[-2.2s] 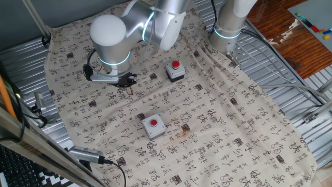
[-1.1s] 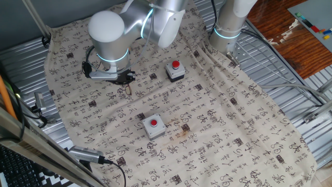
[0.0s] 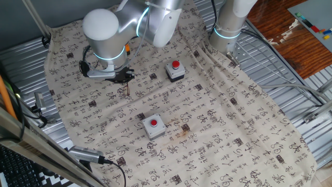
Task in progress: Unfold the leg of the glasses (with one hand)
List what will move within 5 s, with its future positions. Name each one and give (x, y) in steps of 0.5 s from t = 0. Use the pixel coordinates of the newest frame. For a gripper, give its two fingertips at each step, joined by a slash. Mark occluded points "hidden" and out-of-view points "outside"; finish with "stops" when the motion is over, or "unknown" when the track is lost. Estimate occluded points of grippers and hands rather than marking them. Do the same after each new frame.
gripper: (123, 83)/(123, 83) (125, 89)/(125, 89) (124, 96)/(124, 96) (123, 98)/(123, 98) (124, 97)/(124, 97) (123, 95)/(123, 95) (119, 92)/(119, 92) (119, 88)/(119, 88) (119, 87)/(119, 87) (120, 85)/(120, 85) (121, 83)/(121, 83)

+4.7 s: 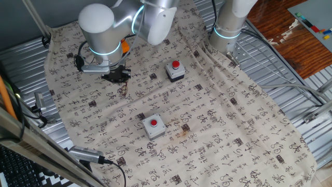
gripper: (120, 84)/(120, 84) (121, 82)/(121, 82) (120, 83)/(120, 83) (119, 85)/(119, 85) (118, 84)/(118, 84) (117, 82)/(117, 82) (117, 81)/(117, 81) (117, 82)/(117, 82) (119, 83)/(119, 83) (117, 78)/(117, 78) (115, 73)/(115, 73)

